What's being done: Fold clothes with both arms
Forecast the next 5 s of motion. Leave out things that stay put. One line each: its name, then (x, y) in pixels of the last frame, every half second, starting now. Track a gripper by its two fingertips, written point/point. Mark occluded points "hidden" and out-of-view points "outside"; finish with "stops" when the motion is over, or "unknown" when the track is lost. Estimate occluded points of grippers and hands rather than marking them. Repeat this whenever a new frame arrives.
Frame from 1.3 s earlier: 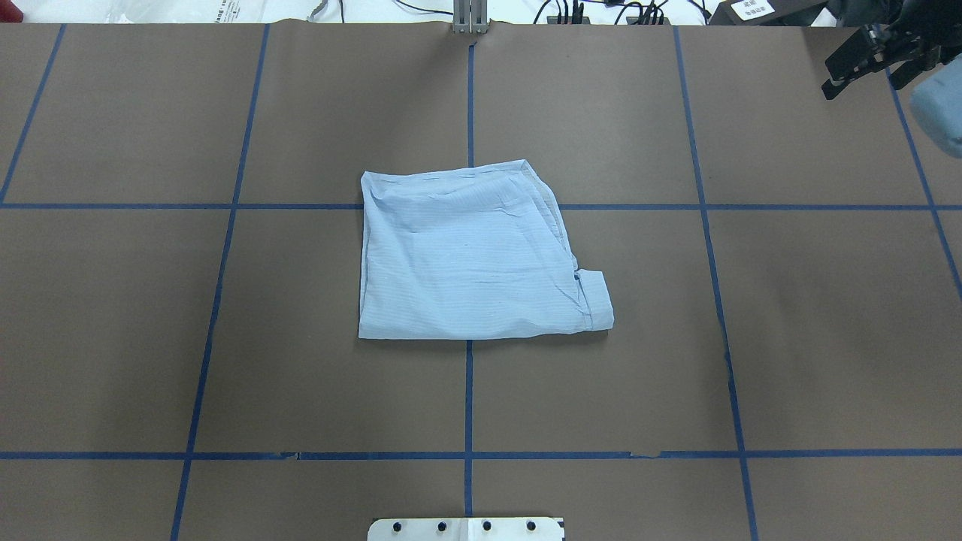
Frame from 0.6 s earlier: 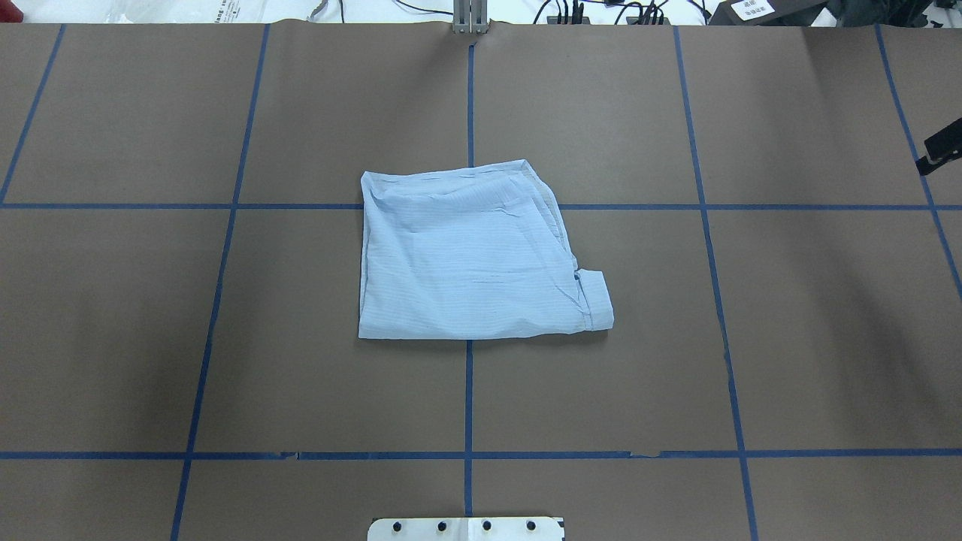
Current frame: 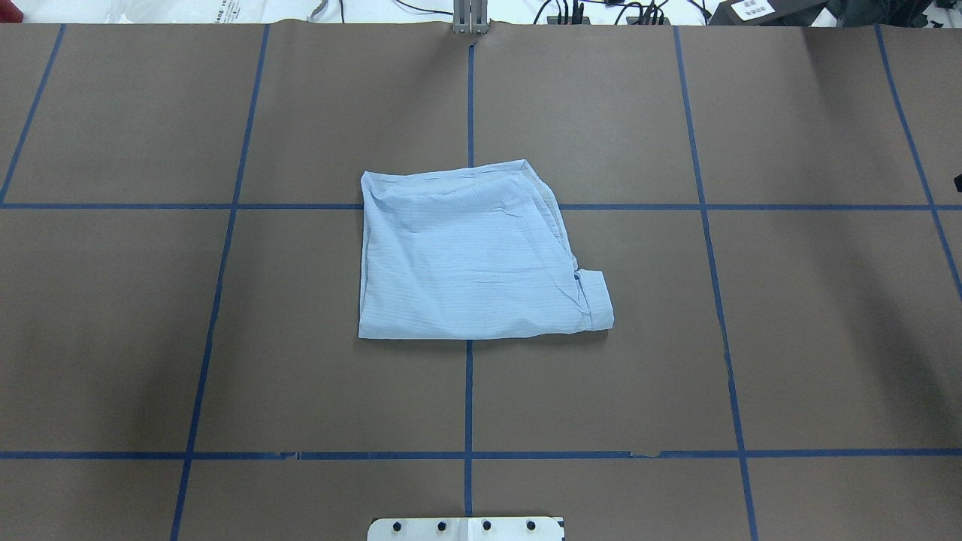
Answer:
robot's right gripper: (960, 186)/outside outside outside outside outside stops

